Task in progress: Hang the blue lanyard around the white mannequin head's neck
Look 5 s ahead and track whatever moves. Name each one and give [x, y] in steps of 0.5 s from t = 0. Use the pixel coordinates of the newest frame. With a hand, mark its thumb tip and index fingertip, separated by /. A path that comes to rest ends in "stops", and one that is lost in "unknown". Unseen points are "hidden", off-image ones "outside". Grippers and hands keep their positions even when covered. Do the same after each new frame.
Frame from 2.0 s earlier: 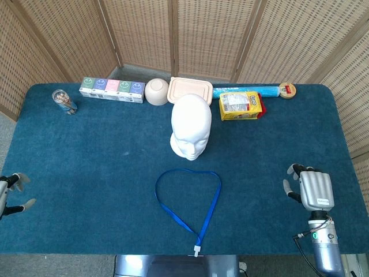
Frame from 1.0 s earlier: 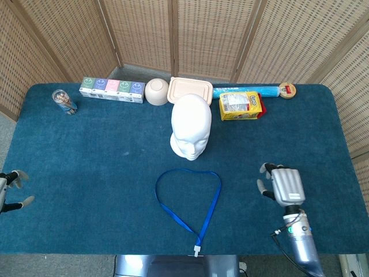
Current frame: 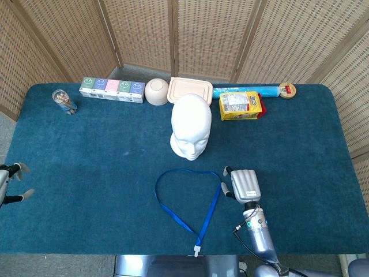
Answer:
left robot hand: [34, 190]/[29, 171] [37, 187]/[33, 168] [39, 187]/[35, 169] [39, 187]/[36, 169] [39, 188]/[36, 170] [41, 188]/[37, 170] [41, 188]/[37, 171] [41, 188]/[37, 170] [42, 188]/[38, 170] [46, 189]/[43, 171] [70, 182]/[69, 164]
right robot hand: [223, 183]/[225, 175] [217, 185]/[220, 177] [214, 184]/[217, 176] [213, 181]/[216, 174] [212, 178]/[215, 171] [213, 179]/[216, 171] [216, 179]/[219, 172] [219, 178]/[222, 173] stops

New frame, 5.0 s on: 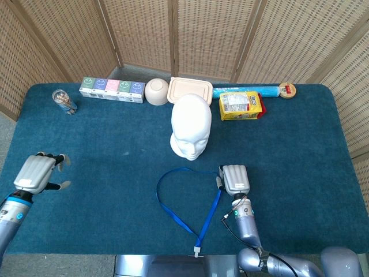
left robot hand: [70, 182]/[69, 164] [97, 177]/[96, 160] [121, 180]/[120, 164] [138, 183]/[136, 167] [149, 186]/[147, 171] [156, 187]/[155, 172] [162, 187]/[161, 173] [164, 186]/[163, 173] [165, 186]/[163, 173] [163, 182]/[162, 174] [162, 181]/[161, 175]
right robot hand: [218, 177]/[221, 175] [219, 179]/[223, 178] [218, 181]/[221, 180] [217, 183]/[220, 181] [218, 184]/[221, 182] [219, 184]/[222, 183] stops

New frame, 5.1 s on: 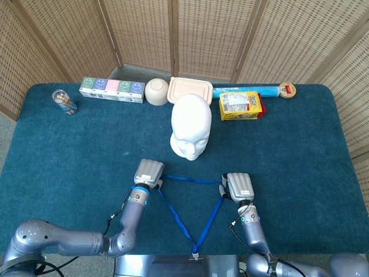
blue lanyard with badge: [193, 215] [194, 215] [194, 215] [194, 215] [193, 213] [193, 208] [194, 201] [195, 174] [194, 156] [194, 148] [194, 142]
left robot hand: [161, 181]/[161, 175] [164, 181]/[163, 176] [165, 181]/[164, 176] [164, 180]/[163, 176] [161, 176]/[160, 173] [159, 168]/[157, 165] [161, 157]/[158, 155] [162, 139]/[159, 136] [160, 124]/[156, 121] [157, 113]/[154, 110] [157, 106]/[154, 104]
right robot hand: [220, 185]/[224, 184] [221, 185]/[224, 184] [221, 185]/[224, 184] [222, 185]/[225, 183] [221, 182]/[225, 181] [221, 174]/[225, 174] [221, 162]/[225, 161] [224, 142]/[229, 142] [227, 125]/[231, 124] [228, 111]/[233, 111] [226, 102]/[232, 103]

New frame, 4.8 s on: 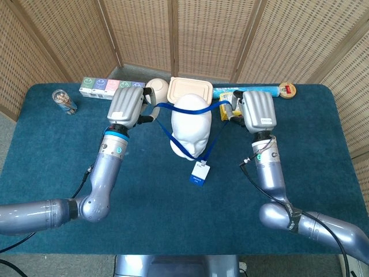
blue lanyard with badge: [194, 143] [194, 139] [193, 137] [191, 135] [190, 134] [190, 132] [191, 127] [192, 131] [199, 142] stops
left robot hand: [158, 107]/[155, 105] [156, 104]/[153, 103] [152, 101]/[148, 100] [151, 101]/[148, 100] [152, 103]/[148, 101] [156, 108]/[149, 101] [157, 107]/[150, 95] [157, 108]/[150, 94] [158, 108]/[150, 94] [150, 114]/[141, 100] [120, 138]/[112, 122]
right robot hand: [227, 104]/[232, 105] [225, 99]/[231, 100] [225, 94]/[230, 96] [222, 93]/[226, 95] [221, 92]/[225, 94] [221, 89]/[227, 91] [221, 84]/[232, 87] [218, 86]/[234, 89] [219, 83]/[234, 89] [226, 85]/[240, 91] [247, 103]/[257, 106]

